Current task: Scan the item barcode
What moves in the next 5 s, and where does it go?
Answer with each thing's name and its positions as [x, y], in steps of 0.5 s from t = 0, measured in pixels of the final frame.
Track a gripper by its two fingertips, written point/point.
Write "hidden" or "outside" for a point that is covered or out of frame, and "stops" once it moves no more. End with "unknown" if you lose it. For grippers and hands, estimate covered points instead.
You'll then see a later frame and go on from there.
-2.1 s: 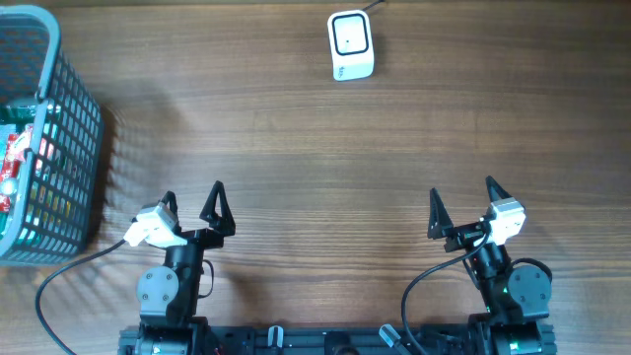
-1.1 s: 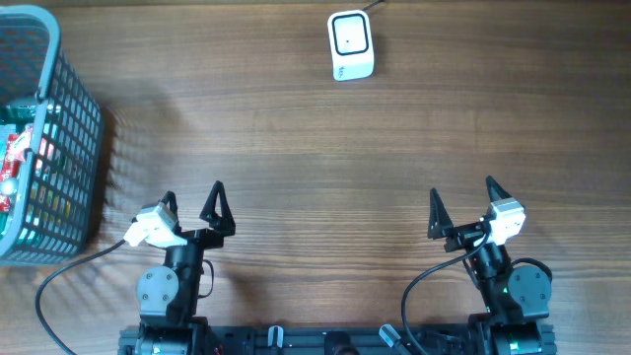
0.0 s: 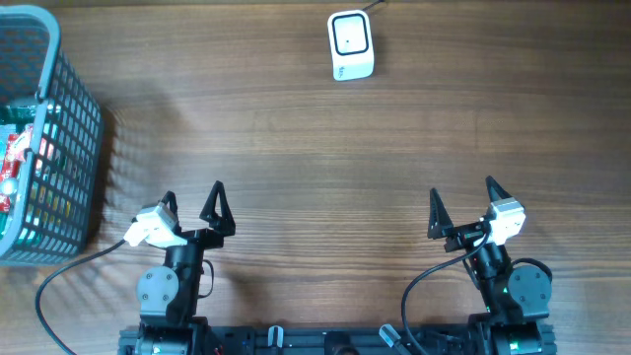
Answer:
small yellow bottle with silver cap: [36, 195] [36, 195] hidden [36, 195] [38, 196] [41, 197] [47, 203] [49, 201] [49, 199] [6, 155] [6, 124]
robot's left gripper: [172, 191]/[215, 183] [171, 188]/[214, 181] [101, 142]/[172, 131] [17, 88]/[89, 64] outside outside/[15, 160] outside/[40, 172] [20, 205]/[60, 175] [32, 189]/[50, 176] outside outside

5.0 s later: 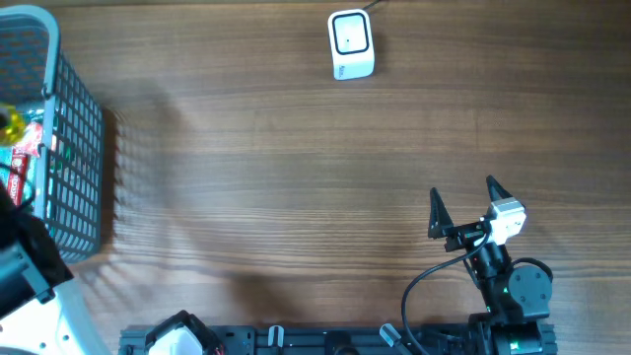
small yellow bottle with silver cap: [6, 124] [163, 98] [310, 85] [382, 126] [408, 149] stops
robot's left gripper: outside [121, 13]/[147, 12] [306, 36]/[323, 42] [401, 84]/[415, 93] [416, 115]/[443, 136] [416, 108]/[455, 140] [146, 5]/[214, 2] outside [12, 166]/[42, 124] outside/[21, 113] [29, 158]/[61, 119]

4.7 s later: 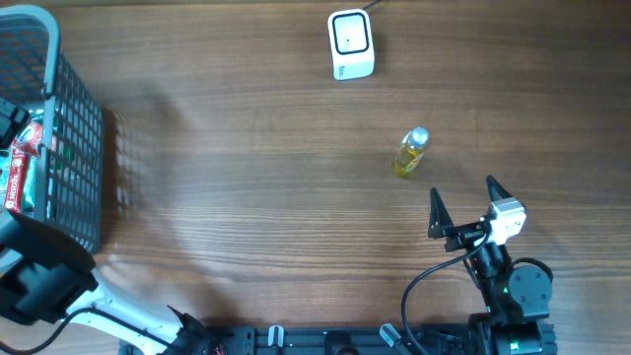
jar with green lid: [59, 155] [59, 155] [59, 152] hidden hidden hidden hidden hidden hidden [367, 192] [367, 192]
robot's left gripper: [3, 161]/[34, 118] [34, 168]/[68, 130] [55, 171]/[77, 143] [25, 142]/[41, 121] [13, 71]/[38, 47] [264, 130]/[291, 126] [351, 184]/[374, 187] [352, 191]/[396, 199] [355, 174]/[387, 178] [356, 180]/[382, 184] [335, 161]/[351, 164]

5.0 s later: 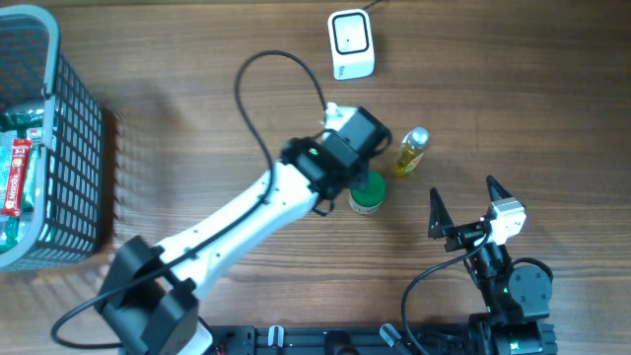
pink tissue pack: hidden hidden hidden [279, 199] [279, 199] [279, 199] [280, 200] [282, 200] [283, 201] [287, 197] [296, 176]
robot's left gripper: [335, 161]/[351, 164] [316, 168]/[348, 173] [337, 184]/[356, 188] [365, 188]/[383, 192] [289, 159]/[303, 159] [284, 188]/[296, 189] [286, 199]/[298, 200] [285, 192]/[307, 196] [282, 197]/[302, 202] [287, 200]/[290, 201] [300, 167]/[300, 167]

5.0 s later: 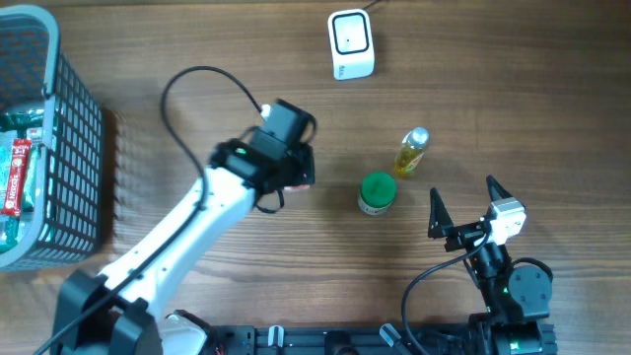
pink tissue pack: [296, 176] [313, 171] [324, 184] [335, 193] [341, 195] stops
robot's left gripper: [300, 167]/[300, 167] [313, 161]/[313, 161] [322, 184]/[322, 184] [320, 190]/[326, 187] [212, 83]/[257, 71] outside outside/[9, 143] outside/[45, 166] [13, 176]/[53, 169] [21, 176]/[68, 170] [31, 174]/[49, 172]

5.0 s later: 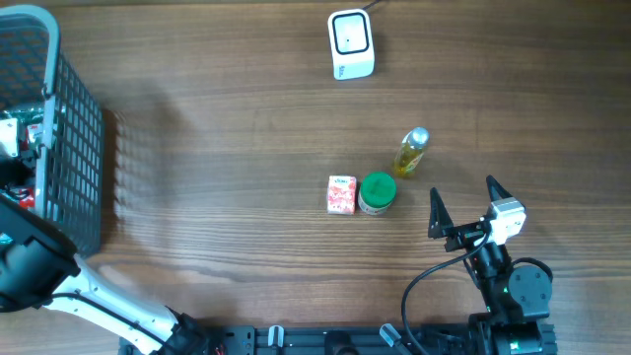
red Nescafe stick sachet: [23, 178] [19, 168] [106, 143] [190, 132] [262, 175] [307, 195] [317, 202] stops
green 3M glove package: [16, 174] [17, 166] [113, 128] [202, 109] [260, 163] [271, 174] stops
robot's left gripper: [31, 174]/[49, 172] [22, 157]/[25, 156] outside [227, 115]/[231, 115] [269, 171]/[300, 171] [272, 168]/[297, 169] [260, 171]/[301, 176] [169, 141]/[217, 128] [115, 155]/[161, 132] stops
robot's right gripper: [435, 189]/[486, 178] [435, 189]/[486, 178] [435, 189]/[486, 178] [435, 189]/[486, 178] [435, 189]/[486, 178] [435, 189]/[486, 178] [435, 189]/[486, 178] [435, 189]/[486, 178] [435, 189]/[486, 178] [435, 189]/[486, 178] [430, 192]/[471, 185]

